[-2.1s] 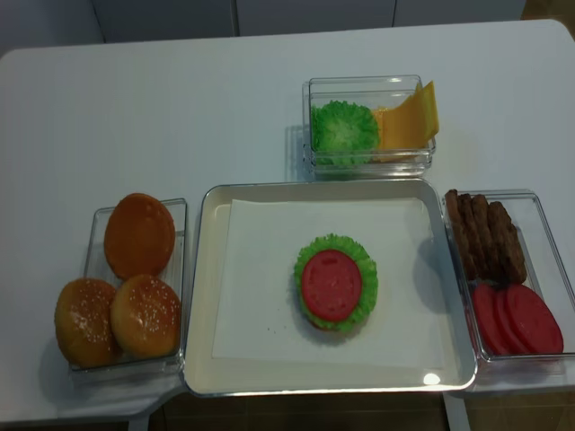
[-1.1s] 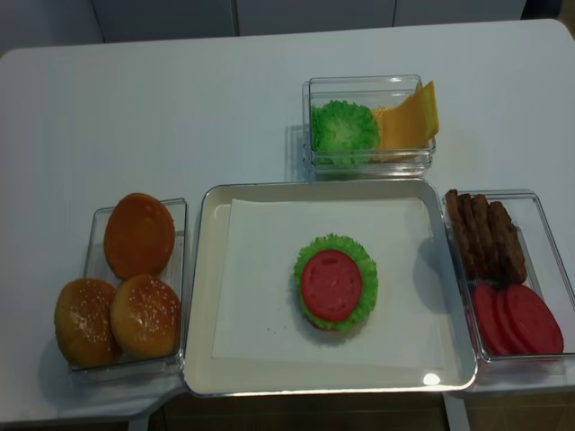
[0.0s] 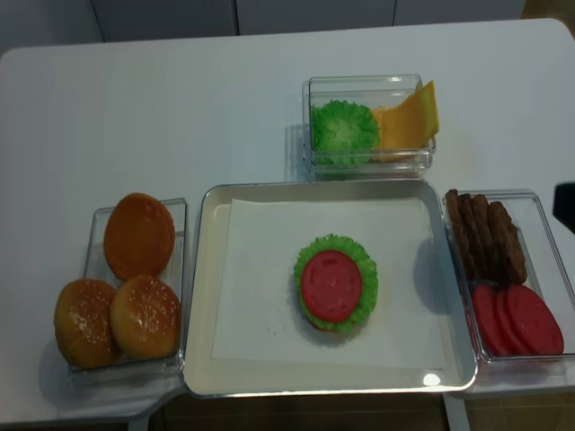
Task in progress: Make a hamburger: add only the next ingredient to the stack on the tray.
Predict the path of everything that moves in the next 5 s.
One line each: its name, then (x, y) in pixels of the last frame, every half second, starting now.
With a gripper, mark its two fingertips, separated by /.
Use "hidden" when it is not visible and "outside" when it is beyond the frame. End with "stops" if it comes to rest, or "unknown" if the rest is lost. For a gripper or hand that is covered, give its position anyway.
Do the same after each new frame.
brown meat patty: (461, 235) (461, 235) (461, 235) (461, 235) (461, 235) (462, 235) (462, 233) (465, 226) (467, 219) (452, 216) (408, 229)
black robot gripper: outside (453, 214)/(493, 205) (434, 230)/(473, 218) (436, 232)/(473, 220) (439, 232)/(471, 221) (452, 227)/(464, 223) (454, 224)/(466, 221) (463, 210)/(476, 209) (470, 196)/(484, 196) (454, 194)/(469, 194) (406, 213)/(421, 211)

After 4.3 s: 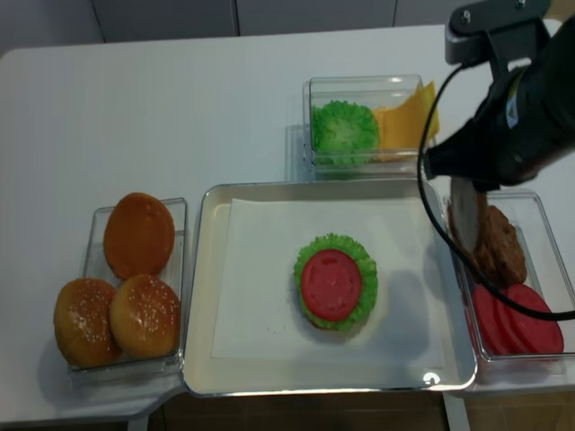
brown meat patty: (468, 212) (424, 224) (380, 237) (363, 247) (361, 251) (362, 249) (365, 246) (361, 249) (357, 252) (354, 255) (352, 257)
black robot gripper: (471, 188)/(486, 188) (423, 206)/(438, 204) (376, 225)/(391, 221) (356, 238)/(369, 235) (353, 243)/(366, 240) (354, 243)/(366, 239) (356, 240)/(368, 237) (352, 243)/(365, 239) (349, 245)/(361, 241) (345, 247)/(358, 244) (343, 249)/(355, 246)

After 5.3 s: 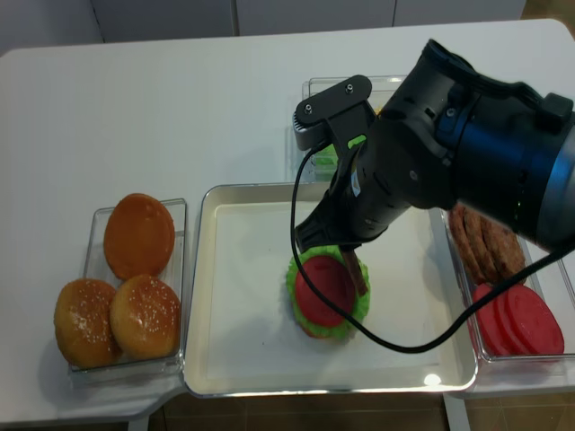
brown meat patty: (351, 259) (351, 266) (351, 273) (343, 277) (333, 282) (327, 285) stops
black robot gripper: (341, 251)/(354, 247) (341, 259)/(354, 255) (341, 265)/(354, 262) (339, 271)/(359, 263) (335, 277)/(366, 263) (362, 268)/(400, 253) (441, 234)/(485, 225) (520, 200)/(569, 197) (544, 266)/(573, 264) outside outside

